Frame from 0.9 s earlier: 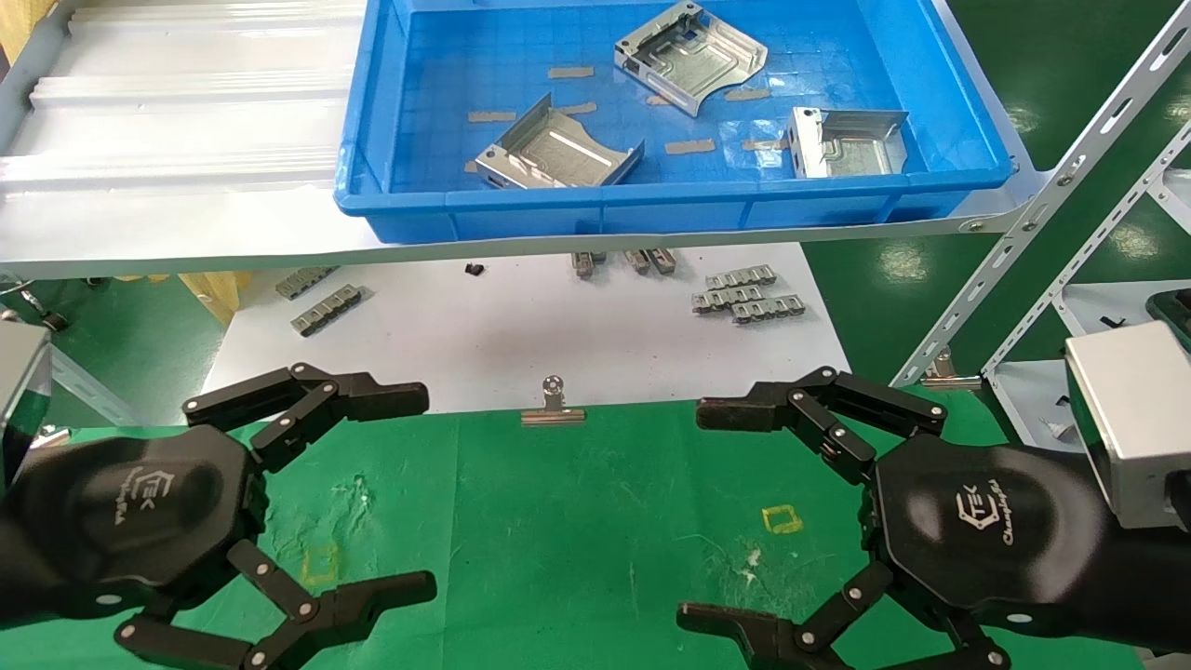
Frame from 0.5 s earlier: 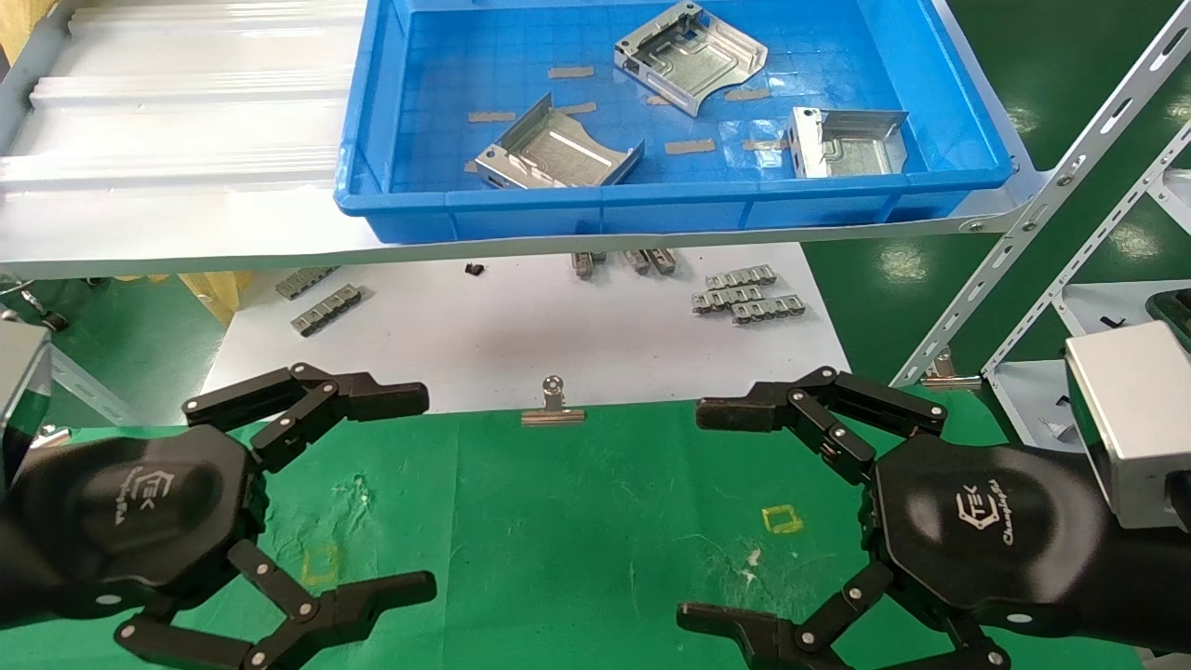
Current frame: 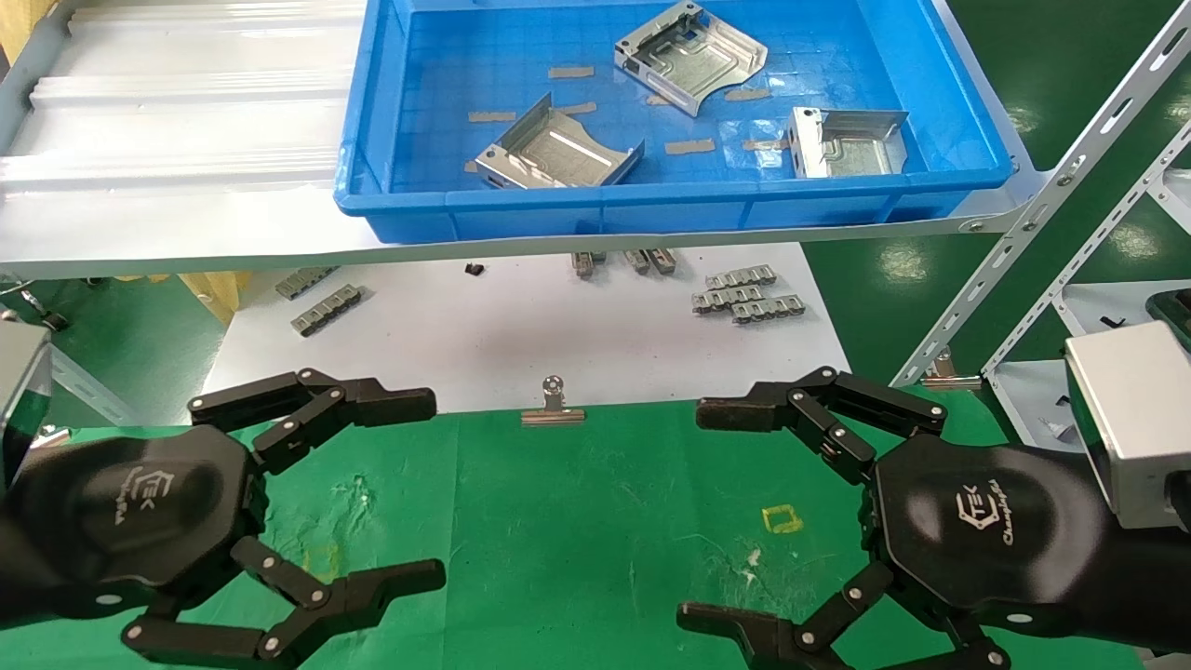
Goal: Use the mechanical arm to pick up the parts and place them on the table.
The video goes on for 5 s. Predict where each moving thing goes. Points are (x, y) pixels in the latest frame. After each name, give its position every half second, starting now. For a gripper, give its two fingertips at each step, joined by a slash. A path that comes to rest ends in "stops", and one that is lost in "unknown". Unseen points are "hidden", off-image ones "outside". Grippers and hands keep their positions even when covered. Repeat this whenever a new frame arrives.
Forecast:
silver metal bracket: (690, 54) (690, 54) (690, 54) (690, 54) (690, 54) (690, 54) (690, 54) (686, 54) (676, 18) (668, 80) (729, 396)
left gripper: (434, 402)/(443, 573) (454, 428)/(463, 532) (459, 452)/(463, 502) (462, 467)/(463, 484) (462, 462)/(464, 489) (462, 451)/(467, 500) (450, 423)/(458, 540) (433, 403)/(443, 573) (426, 398)/(435, 584) stops
right gripper: (698, 413)/(679, 616) (698, 413)/(679, 616) (697, 339)/(669, 521) (657, 196)/(646, 307) (599, 60)/(622, 84) (604, 89)/(622, 112) (617, 84)/(633, 105) (624, 68)/(635, 82) (625, 39)/(633, 48) (640, 125)/(645, 135) (715, 463)/(717, 474)

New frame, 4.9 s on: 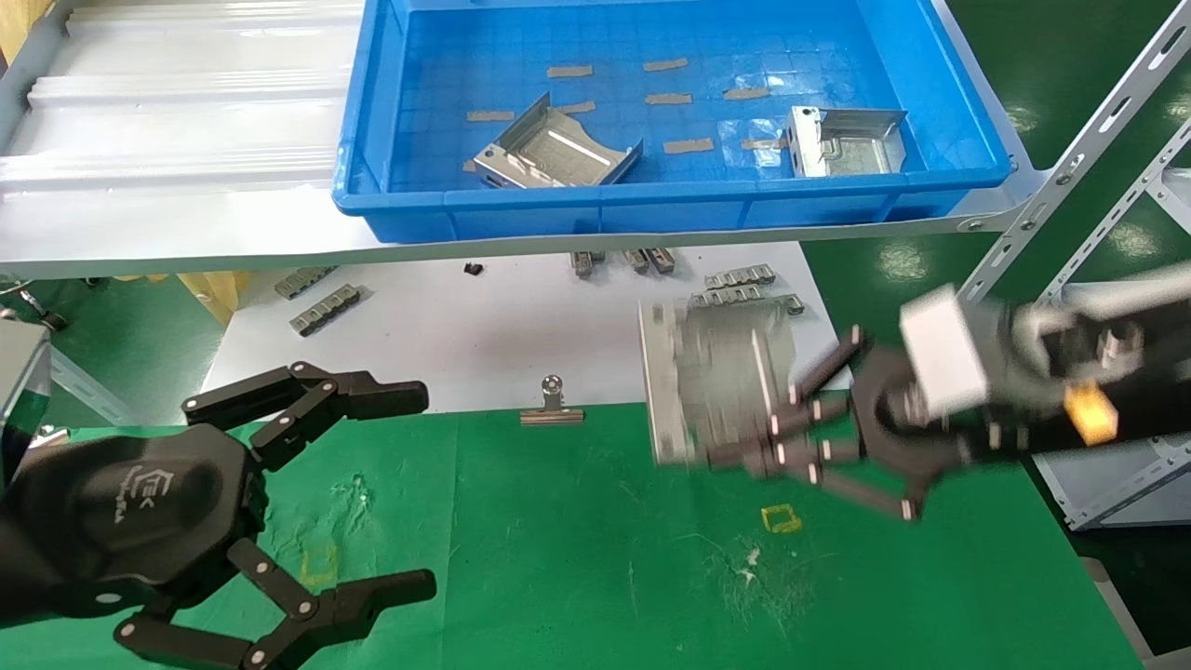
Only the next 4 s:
silver metal bracket: (720, 380) (763, 459) (793, 522) (778, 515) stops
right gripper: (705, 448)/(707, 460) (755, 521)/(757, 531) (794, 575)/(795, 584) (784, 549)/(785, 566) (759, 492)/(757, 551) (734, 436)/(728, 535) (706, 413)/(695, 534) (686, 409)/(670, 543) (683, 402)/(664, 549)

